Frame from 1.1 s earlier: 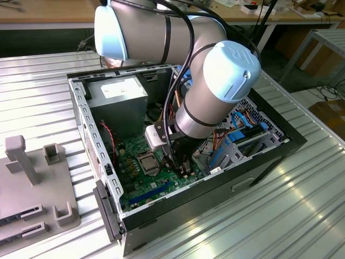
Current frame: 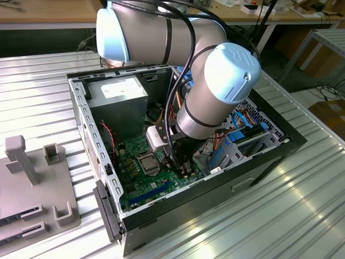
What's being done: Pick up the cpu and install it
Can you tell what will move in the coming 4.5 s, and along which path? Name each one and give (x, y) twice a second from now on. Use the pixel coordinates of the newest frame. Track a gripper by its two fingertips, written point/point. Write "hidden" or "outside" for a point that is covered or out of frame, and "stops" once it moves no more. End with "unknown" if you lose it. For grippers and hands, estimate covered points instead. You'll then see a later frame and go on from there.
gripper: (165, 166)/(165, 166) (165, 166)/(165, 166) (166, 166)/(166, 166) (165, 167)/(166, 167) (166, 166)/(166, 166) (167, 163)/(167, 164) (166, 162)/(166, 162) (163, 162)/(163, 162) (158, 163)/(159, 163) (157, 163)/(157, 163)

